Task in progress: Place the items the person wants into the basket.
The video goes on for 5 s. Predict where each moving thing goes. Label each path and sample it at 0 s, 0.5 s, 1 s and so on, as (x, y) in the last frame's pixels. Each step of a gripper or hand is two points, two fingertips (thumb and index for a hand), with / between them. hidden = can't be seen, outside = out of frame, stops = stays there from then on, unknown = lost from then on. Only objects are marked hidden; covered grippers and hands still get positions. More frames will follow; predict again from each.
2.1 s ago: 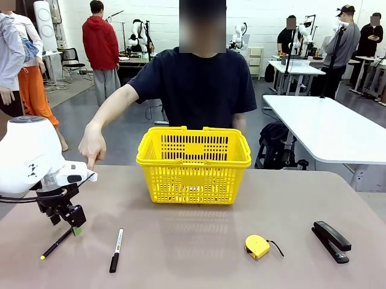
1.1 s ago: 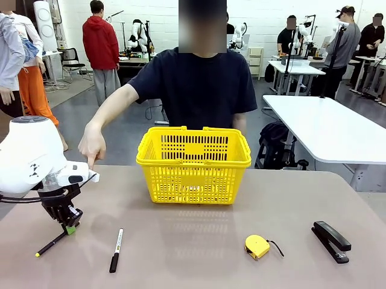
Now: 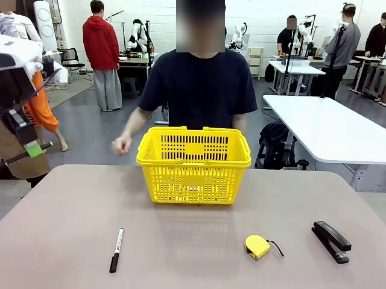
black pen with yellow tip: (24, 155) (24, 152) (31, 148) (73, 137) (152, 126) (170, 125) (172, 127) (176, 135) (178, 148) (180, 158) (179, 183)
robot's left gripper: (35, 156)/(34, 154) (37, 150)/(36, 148) (38, 150)/(36, 148) (106, 123)/(105, 121) (175, 122)/(174, 120) (185, 131)/(185, 129) (185, 131)/(185, 129) (185, 134)/(185, 133) (190, 150)/(190, 148) (191, 161)/(191, 160) (191, 164)/(191, 153)

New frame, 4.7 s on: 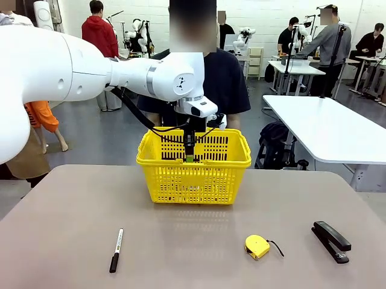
black pen with yellow tip: (180, 160) (179, 198) stops
robot's left gripper: (190, 164)/(191, 157) (191, 163)/(191, 156) (191, 163)/(192, 150) (192, 149)/(192, 136) (148, 125)/(147, 108) (76, 138)/(74, 118) (71, 140)/(68, 122) (70, 137)/(67, 118) (70, 136)/(67, 118) (1, 95)/(20, 89) outside

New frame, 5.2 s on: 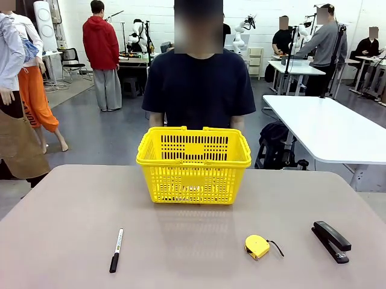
hand on the left: outside (122, 154)/(116, 154) (114, 125)/(107, 125) (123, 179)/(116, 201) (119, 179)/(113, 201) (117, 177)/(112, 200) (119, 173)/(113, 195) (124, 167)/(118, 189) (125, 166)/(118, 187) stops
robot's left gripper: outside outside outside outside outside outside (76, 152)/(57, 143) (102, 182)/(74, 175) (105, 183)/(77, 177) (106, 184)/(78, 178) (114, 219)/(81, 216)

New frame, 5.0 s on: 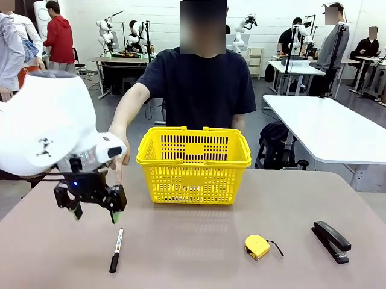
white marker with black cap: (117, 250) (117, 250) (117, 250) (117, 250) (118, 250) (119, 250) (119, 250) (118, 251) (117, 252) (116, 252) (114, 243)
hand on the left: (125, 164)/(118, 185) (125, 164)/(118, 185) (125, 164)/(118, 185) (125, 164)/(118, 185) (126, 164)/(118, 185) (126, 161)/(119, 181) (129, 157)/(125, 173) (134, 155)/(133, 166) outside outside outside
robot's left gripper: (114, 219)/(81, 216) (129, 235)/(97, 235) (133, 240)/(103, 241) (125, 245)/(116, 246) (122, 245)/(121, 245) (122, 245)/(119, 245) (121, 244)/(121, 244) (126, 244)/(115, 244) (128, 250)/(113, 250) (120, 250)/(120, 250) (121, 250)/(117, 250)

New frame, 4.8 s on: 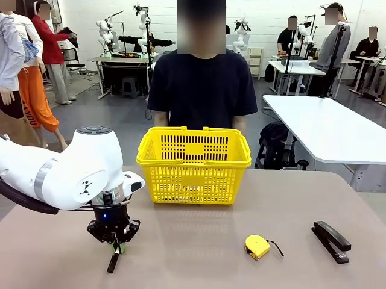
white marker with black cap: (117, 252) (111, 229) (97, 194) (91, 179) (111, 165) (141, 144) (165, 142) (184, 140) (182, 142) (179, 149) (179, 160)
robot's left gripper: (122, 250)/(117, 250) (118, 244)/(114, 244) (100, 183)/(95, 182) (98, 177)/(93, 176) (99, 177)/(94, 176) (147, 141)/(145, 139) (184, 141)/(183, 139) (186, 143)/(185, 141) (184, 144)/(183, 142) (180, 149)/(179, 147) (181, 160)/(181, 158)

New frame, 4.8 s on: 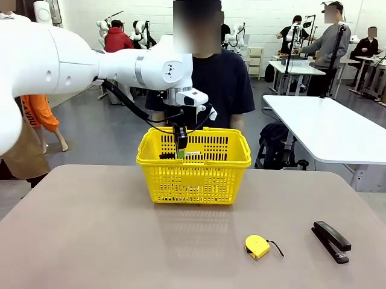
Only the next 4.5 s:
white marker with black cap: (180, 155) (178, 167) (176, 180) (176, 188) stops
robot's left gripper: (181, 157)/(181, 155) (183, 160)/(178, 150) (183, 158)/(179, 150) (184, 155)/(180, 145) (157, 127)/(148, 117) (82, 139)/(69, 127) (84, 143)/(68, 131) (84, 143)/(69, 131) (45, 107)/(46, 103) outside

